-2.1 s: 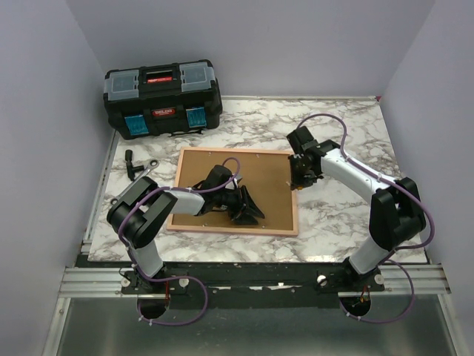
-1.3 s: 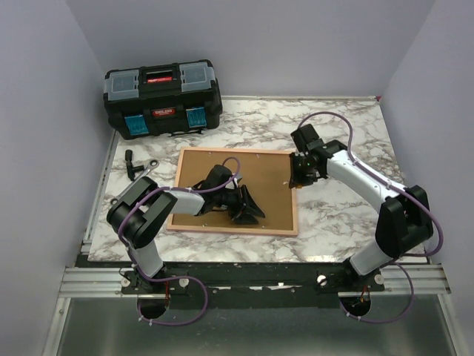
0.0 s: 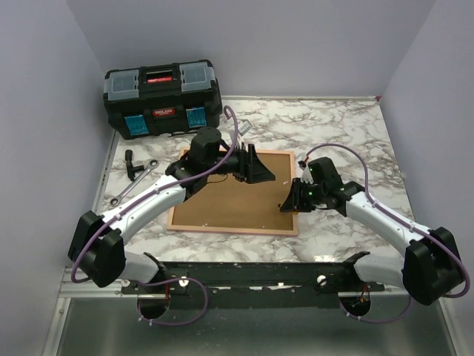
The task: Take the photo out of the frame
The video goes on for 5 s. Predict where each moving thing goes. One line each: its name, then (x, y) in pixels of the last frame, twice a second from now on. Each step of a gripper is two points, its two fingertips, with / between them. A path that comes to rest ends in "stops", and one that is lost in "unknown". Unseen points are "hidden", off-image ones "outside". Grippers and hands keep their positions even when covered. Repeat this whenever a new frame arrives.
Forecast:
small orange-handled screwdriver: (290, 208) (281, 203) (268, 193) (256, 187) (243, 185) (239, 183) (234, 183) (234, 182) (235, 182) (238, 184) (248, 182)
robot's left gripper: (267, 174)/(275, 177) (260, 175)/(269, 180) (250, 183)/(257, 179) (251, 187)/(255, 179) (252, 179)/(253, 178) (246, 174)/(246, 172) (245, 176)/(245, 174) (245, 176)/(244, 174) (244, 177)/(244, 175) (244, 176)/(244, 174) (233, 176)/(237, 162)
robot's right gripper: (282, 209)/(285, 209) (274, 208)/(277, 209) (266, 191)/(268, 191) (250, 191)/(252, 191) (241, 188)/(243, 188) (238, 190)/(252, 189) (231, 187)/(240, 186) (234, 183)/(240, 182) (234, 183)/(237, 183) (232, 183)/(235, 183) (247, 179)/(251, 180)

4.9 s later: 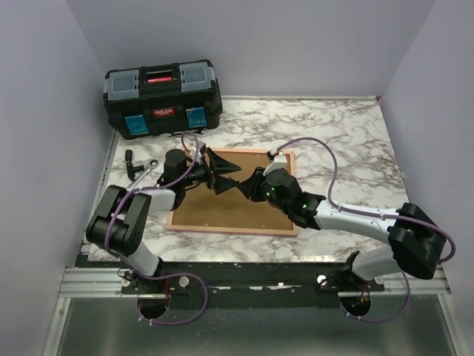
wooden picture frame: (235, 191) (235, 191) (235, 191) (235, 191) (235, 191) (235, 191) (235, 191) (235, 191) (235, 191) (238, 191) (257, 191)
small orange-handled screwdriver: (241, 185) (270, 173) (270, 166) (269, 162) (267, 159) (266, 158) (261, 157) (268, 168) (274, 181) (275, 187) (274, 189)
robot's left gripper: (238, 180)/(240, 167) (223, 168)/(231, 156) (218, 123)/(233, 122) (219, 139)/(237, 143) (219, 140)/(237, 143) (219, 140)/(237, 144) (220, 141)/(238, 144) (216, 142)/(235, 144) (173, 188)/(192, 178) (163, 208)/(178, 189) (196, 214)/(211, 198)
robot's right gripper: (240, 184)/(243, 184) (269, 171)/(273, 172) (269, 164)/(272, 165) (267, 162)/(270, 162) (266, 158)/(269, 158) (264, 156)/(268, 156) (259, 157)/(262, 157) (264, 162)/(267, 162) (273, 177)/(276, 177) (275, 186)/(278, 185) (274, 187)/(277, 186)

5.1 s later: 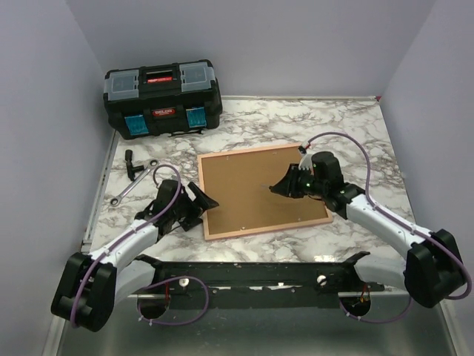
small orange-handled screwdriver: (274, 189) (242, 200) (224, 195) (220, 199) (219, 201) (220, 204) (220, 204) (222, 191) (242, 163) (243, 156) (242, 155)
robot's left gripper: (202, 219)/(217, 203) (193, 206)/(210, 193) (193, 215)/(208, 206) (199, 214)/(206, 211) (203, 213)/(206, 212) (206, 212)/(208, 211) (206, 212)/(208, 211) (205, 212)/(206, 211) (201, 208)/(212, 203) (197, 196)/(208, 185) (201, 177)/(212, 167)
robot's right gripper: (273, 189)/(276, 189) (241, 200)/(244, 200) (221, 198)/(224, 197) (217, 200)/(220, 200) (216, 202)/(219, 201) (217, 207)/(221, 206) (225, 207)/(228, 206) (219, 194)/(223, 193) (247, 158)/(251, 158) (243, 154)/(246, 154) (241, 155)/(245, 154)

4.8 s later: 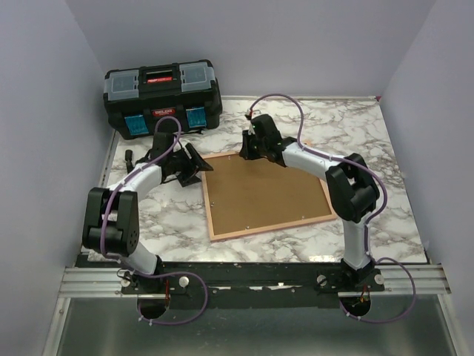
wooden picture frame: (265, 191) (265, 191) (266, 189) (266, 189) (265, 188) (265, 188) (265, 188) (265, 188) (265, 187) (272, 186) (285, 180)
small orange-handled screwdriver: (242, 155) (242, 155) (244, 162) (240, 157) (226, 167) (232, 158) (247, 166) (266, 184) (270, 210) (264, 221) (278, 193)
robot's left gripper: (200, 178)/(211, 168) (200, 179)/(211, 170) (203, 179)/(211, 173) (204, 182)/(210, 177) (203, 183)/(209, 178) (203, 183)/(210, 178) (199, 183)/(214, 174) (202, 185)/(215, 179) (205, 188)/(209, 186) (211, 178)/(215, 178) (232, 159)/(235, 159)
robot's right gripper: (242, 155)/(245, 154) (241, 156)/(244, 155) (242, 163)/(245, 162) (238, 158)/(241, 158) (226, 164)/(229, 163) (228, 162)/(231, 161) (246, 169)/(249, 169) (265, 179)/(268, 178) (268, 218)/(271, 217) (260, 223)/(263, 222) (277, 186)/(281, 186)

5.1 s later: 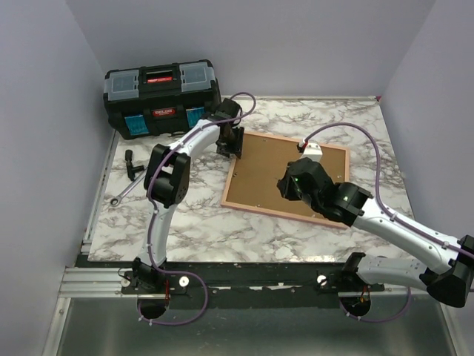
wooden picture frame: (287, 179) (287, 179) (287, 179) (287, 179) (290, 179) (300, 183) (288, 186) (282, 190) stops
small orange-handled screwdriver: (282, 185) (298, 182) (313, 182) (316, 184) (315, 185) (307, 190) (293, 199) (275, 203) (261, 206) (252, 210) (250, 216)
robot's left gripper: (230, 157)/(239, 157) (220, 161)/(240, 156) (241, 206)/(258, 192) (255, 217)/(266, 202) (260, 213)/(262, 208) (254, 197)/(256, 195) (240, 170)/(242, 170) (228, 165)/(240, 163) (216, 178)/(233, 177) (232, 226)/(239, 226) (233, 225)/(237, 224)
robot's right gripper: (280, 184)/(284, 184) (297, 183)/(301, 183) (311, 183)/(315, 183) (317, 186)/(321, 186) (316, 187)/(320, 188) (307, 192)/(311, 192) (291, 199)/(295, 199) (274, 203)/(278, 203) (259, 204)/(262, 204) (250, 210)/(253, 210) (248, 219)/(252, 218)

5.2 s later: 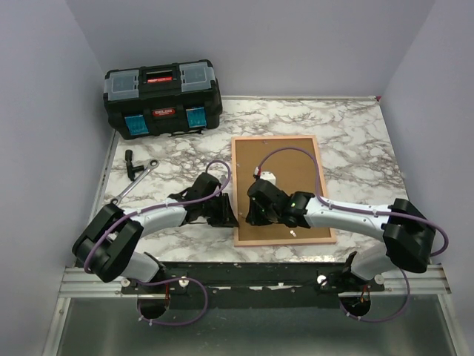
small orange-handled screwdriver: (250, 219) (248, 217) (247, 217) (247, 214) (253, 200) (253, 183) (246, 171) (244, 168) (244, 164) (260, 165) (284, 191)
robot's left gripper: (234, 224)/(238, 224) (233, 225)/(237, 224) (233, 225)/(237, 224) (232, 224)/(236, 223) (230, 224)/(236, 223) (229, 211)/(240, 209) (230, 212)/(236, 211) (231, 212)/(236, 211) (230, 212)/(236, 211) (225, 196)/(239, 194) (193, 138)/(213, 139)
robot's right gripper: (248, 219)/(252, 219) (247, 215)/(251, 215) (246, 216)/(250, 216) (246, 214)/(250, 213) (248, 205)/(252, 204) (253, 177)/(257, 177) (243, 169)/(246, 169) (243, 168)/(246, 167) (241, 164)/(245, 164) (258, 163)/(262, 163) (284, 191)/(287, 191)

